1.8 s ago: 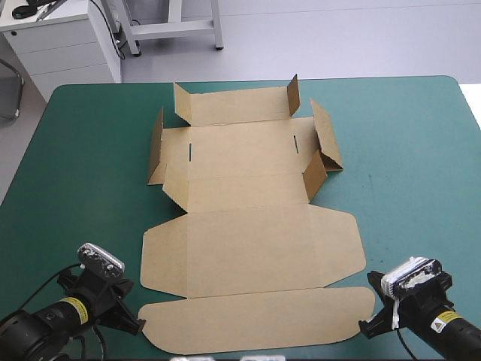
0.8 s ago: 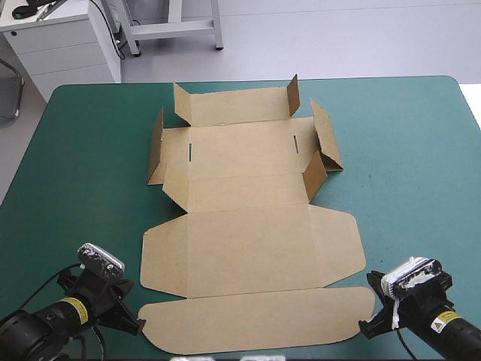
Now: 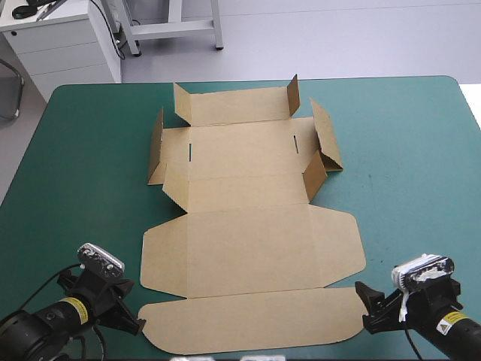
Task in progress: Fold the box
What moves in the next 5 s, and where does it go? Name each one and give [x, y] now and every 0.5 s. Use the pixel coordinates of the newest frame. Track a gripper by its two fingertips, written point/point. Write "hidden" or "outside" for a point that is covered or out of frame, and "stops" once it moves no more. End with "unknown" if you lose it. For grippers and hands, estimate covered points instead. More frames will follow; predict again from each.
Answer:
brown cardboard box: [252, 217] [252, 217] [252, 217] [252, 217] [253, 217] [255, 216] [257, 207] [262, 212] [260, 227] [261, 248] [262, 251]
left gripper: [128, 281]/[132, 284] [128, 281]/[132, 284] [128, 281]/[132, 284] [128, 281]/[132, 284] [128, 281]/[132, 284] [126, 275]/[130, 278] [116, 249]/[120, 252] [113, 238]/[116, 241] stops
right gripper: [356, 283]/[396, 269] [354, 251]/[389, 241] [331, 196]/[356, 186] [312, 182]/[339, 179] [304, 174]/[324, 174] [308, 168]/[312, 166] [295, 138]/[299, 135] [274, 134]/[276, 130] [253, 145]/[254, 141] [245, 158]/[246, 153] [247, 157]/[245, 142]

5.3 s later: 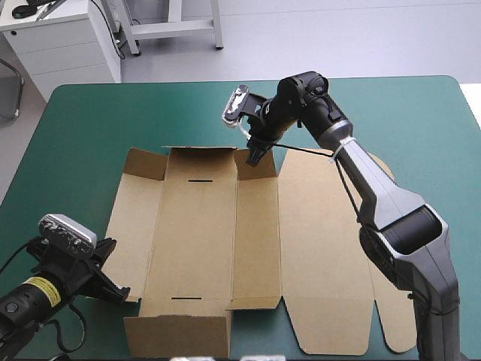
left gripper: [112, 239]/[116, 242] [111, 237]/[115, 240] [120, 205]/[124, 208] [130, 173]/[133, 176] [118, 165]/[119, 170] [86, 168]/[86, 174] [69, 182]/[63, 191] [89, 201]/[68, 217] [114, 214]/[94, 235] [132, 234]/[113, 251] [139, 251]/[126, 261]
right gripper: [249, 154]/[244, 134] [289, 111]/[283, 101] [326, 130]/[324, 123] [363, 152]/[365, 145] [390, 207]/[393, 202] [400, 249]/[403, 244] [394, 252]/[396, 247] [392, 247]/[395, 242] stops

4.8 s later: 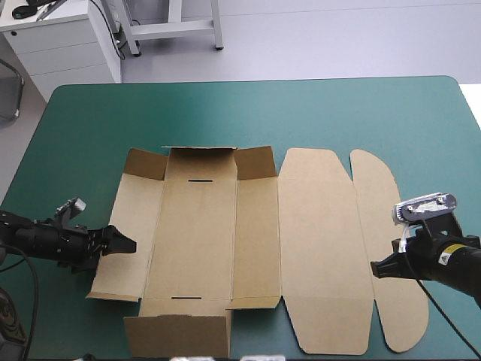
brown cardboard box: [262, 251] [262, 251] [263, 250] [265, 248] [268, 236] [259, 229] [272, 236] [278, 245] [277, 253] stops
left gripper: [136, 247]/[117, 261] [143, 255]/[134, 261] [140, 250]/[137, 255] [142, 240]/[139, 244] [145, 208]/[145, 212] [167, 162]/[169, 166] [199, 156]/[201, 160] [219, 167]/[220, 171] [229, 178]/[230, 183] stops
right gripper: [392, 246]/[395, 241] [392, 246]/[395, 241] [392, 246]/[395, 241] [393, 245]/[395, 241] [394, 245]/[397, 240] [407, 231]/[409, 226] [413, 224]/[415, 218] [412, 223]/[414, 218] [411, 219]/[413, 213] [405, 190]/[407, 184] [385, 132]/[388, 127]

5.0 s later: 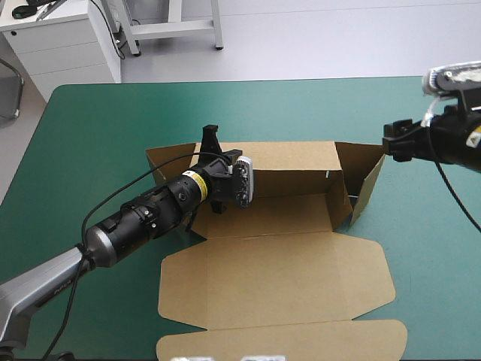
brown cardboard box: [276, 254] [276, 254] [276, 254] [276, 254] [275, 255] [273, 256] [265, 258] [262, 259] [263, 258] [264, 255] [274, 254]
left gripper: [228, 180]/[229, 184] [228, 180]/[229, 184] [228, 180]/[229, 184] [228, 180]/[229, 184] [228, 180]/[229, 184] [228, 180]/[229, 184] [228, 180]/[229, 184] [228, 180]/[229, 184] [228, 180]/[229, 184] [227, 178]/[228, 184] [238, 169]/[240, 190]
right gripper: [385, 131]/[388, 126] [359, 103]/[360, 80] [353, 105]/[362, 90] [346, 131]/[358, 122] [348, 148]/[355, 144] [345, 180]/[348, 176] [335, 200]/[336, 196] [324, 216]/[324, 211] [312, 210]/[310, 205] [315, 189]/[325, 186] [319, 183]/[333, 181]

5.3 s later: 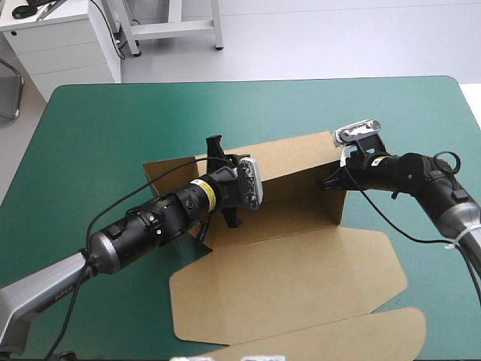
brown cardboard box: [281, 253] [305, 246] [305, 246] [305, 246] [305, 246] [303, 247] [296, 249] [291, 250] [284, 232] [281, 224] [280, 223]
left gripper: [244, 162]/[248, 195] [265, 158]/[271, 211] [262, 176]/[265, 214] [226, 173]/[228, 184] [144, 131]/[147, 136] [90, 149]/[91, 154] [92, 173]/[94, 177] stops
right gripper: [321, 181]/[335, 179] [343, 172]/[349, 171] [343, 172]/[349, 171] [343, 172]/[349, 171] [343, 172]/[349, 171] [343, 171]/[349, 170] [340, 170]/[346, 169] [334, 169]/[340, 168] [323, 158]/[331, 156] [316, 147]/[328, 145] [313, 136]/[328, 135]

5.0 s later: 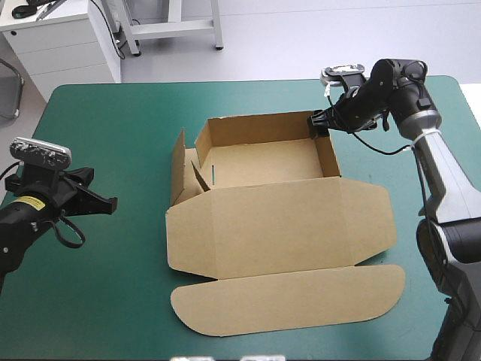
brown cardboard box: [280, 223] [282, 226] [287, 230] [288, 198] [291, 173] [309, 174] [316, 186] [321, 199] [316, 192] [310, 184] [304, 177]
left gripper: [91, 169]/[93, 174] [91, 169]/[93, 174] [92, 169]/[94, 174] [90, 169]/[93, 174] [89, 174]/[91, 179] [107, 180]/[109, 185] [151, 178]/[152, 183] [197, 174]/[198, 180] [201, 163]/[201, 168] [205, 151]/[205, 156] [208, 140]/[208, 145]
right gripper: [313, 136]/[328, 135] [314, 153]/[330, 150] [323, 154]/[328, 153] [333, 122]/[338, 121] [349, 96]/[355, 95] [378, 93]/[384, 92] [384, 104]/[390, 103] [384, 116]/[390, 115] [373, 112]/[379, 111] [363, 108]/[369, 106] [353, 104]/[359, 102]

